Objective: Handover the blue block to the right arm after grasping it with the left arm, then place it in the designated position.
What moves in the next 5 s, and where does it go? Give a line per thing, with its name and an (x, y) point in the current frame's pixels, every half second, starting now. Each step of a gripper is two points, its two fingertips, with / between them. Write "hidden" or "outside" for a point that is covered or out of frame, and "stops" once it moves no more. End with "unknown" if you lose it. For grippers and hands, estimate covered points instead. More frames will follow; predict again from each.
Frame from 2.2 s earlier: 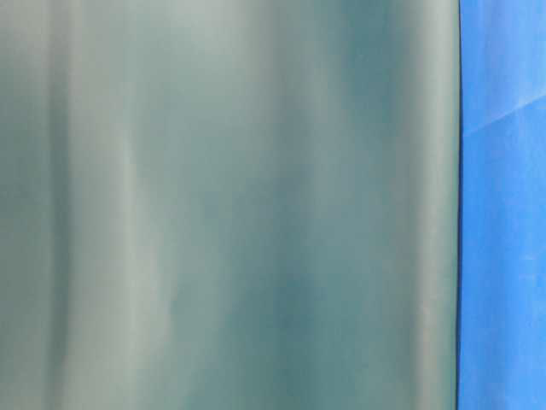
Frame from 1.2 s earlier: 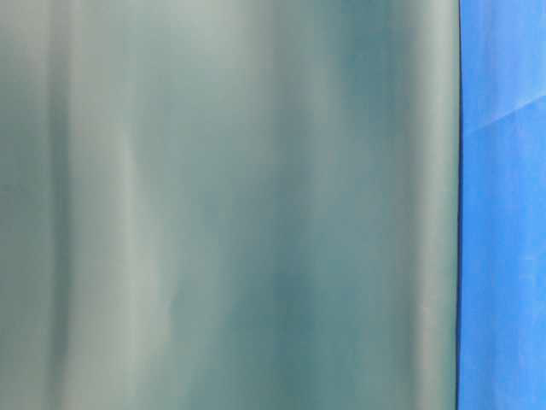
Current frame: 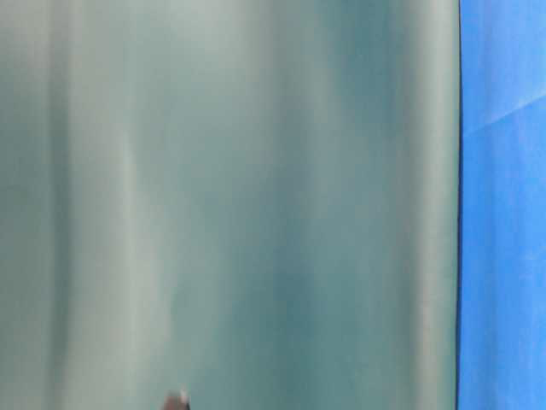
robot's left gripper: (156, 402)/outside (166, 217)/(126, 221) (201, 118)/(172, 92) (233, 115)/(213, 87) (296, 115)/(293, 88) (304, 128)/(305, 106) (306, 130)/(306, 105) (306, 130)/(306, 106) (305, 127)/(303, 100) (391, 118)/(409, 79) (522, 134)/outside

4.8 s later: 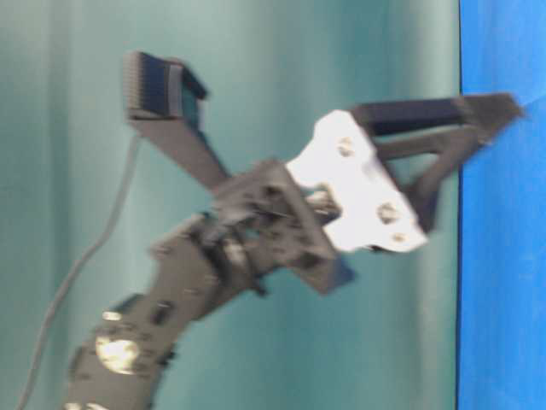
blue block: hidden hidden hidden hidden hidden (401, 140) (314, 142) (234, 146) (222, 149) (222, 148) (215, 149)
robot's left gripper: (458, 125)/(496, 87) outside outside outside outside (493, 121)/(521, 104) (313, 122)/(311, 106) (235, 128)/(221, 113) (235, 129)/(222, 114) (235, 130)/(222, 115) (232, 124)/(218, 108)

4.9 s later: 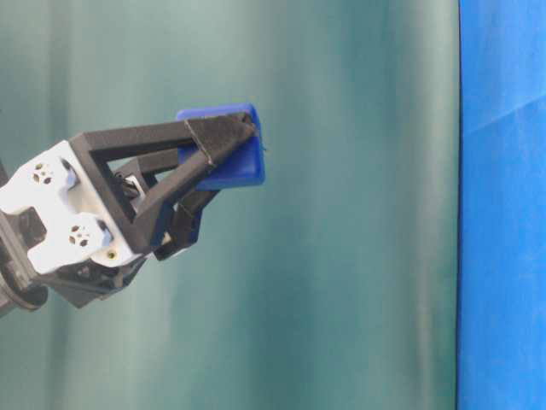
blue block: (220, 147) (191, 160) (147, 193) (125, 233) (119, 254) stops
robot's left gripper: (234, 128)/(220, 112) (221, 131)/(205, 116) (148, 164)/(119, 157) (121, 226)/(87, 231) (118, 226)/(84, 231) stops

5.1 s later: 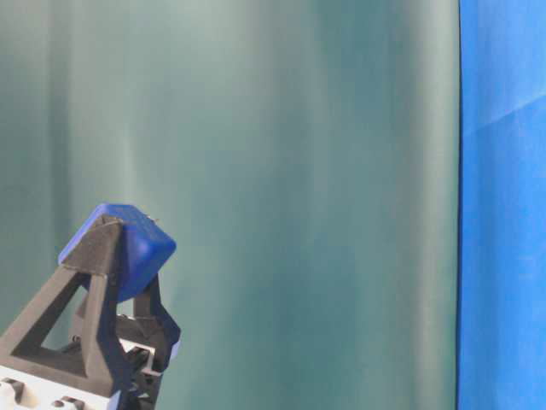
blue block: (117, 253) (117, 253) (117, 253) (117, 254) (115, 254) (115, 254) (114, 253) (115, 253) (115, 254) (115, 206) (104, 130)
robot's left gripper: (116, 225)/(80, 230) (116, 225)/(80, 230) (116, 225)/(81, 230) (116, 225)/(80, 230) (117, 225)/(81, 230) (117, 225)/(81, 230) (116, 226)/(80, 231) (121, 227)/(85, 231) (133, 225)/(67, 232) (128, 237)/(61, 248) (127, 279)/(60, 303)
robot's right gripper: outside outside outside/(51, 6) (133, 121)/(15, 149) (134, 229)/(18, 249) (117, 237)/(31, 252) (105, 239)/(48, 249) (110, 239)/(54, 249) (110, 239)/(55, 249) (112, 200)/(57, 212) (110, 108)/(57, 122)

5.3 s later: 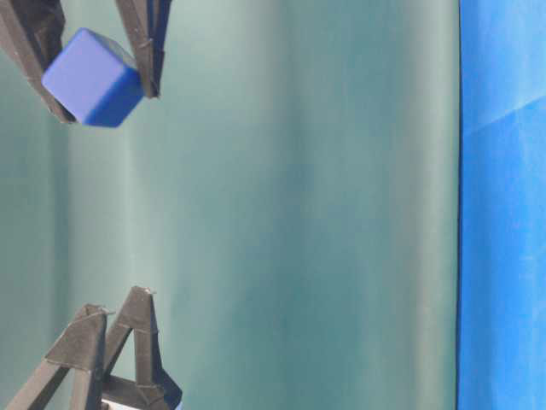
blue block: (94, 78) (96, 72) (98, 67) (104, 63) (116, 61) (122, 60) (125, 59) (144, 48) (222, 3) (240, 7) (373, 54)
robot's right gripper: (101, 69)/(48, 83) (93, 65)/(53, 83) (61, 58)/(70, 80) (76, 52)/(101, 70) (79, 52)/(104, 69) (88, 53)/(111, 69) (90, 53)/(113, 68) (115, 42)/(135, 58) outside/(212, 12) (222, 6)/(231, 21) (360, 75)/(356, 84)

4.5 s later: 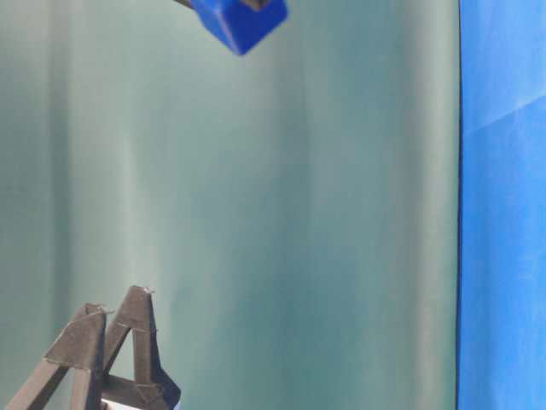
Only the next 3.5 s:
blue block: (236, 6) (370, 53) (510, 107) hidden hidden hidden hidden hidden
robot's right gripper: (221, 5)/(230, 20) (357, 73)/(354, 82) (496, 132)/(479, 139) outside outside outside outside (460, 178)/(439, 178)

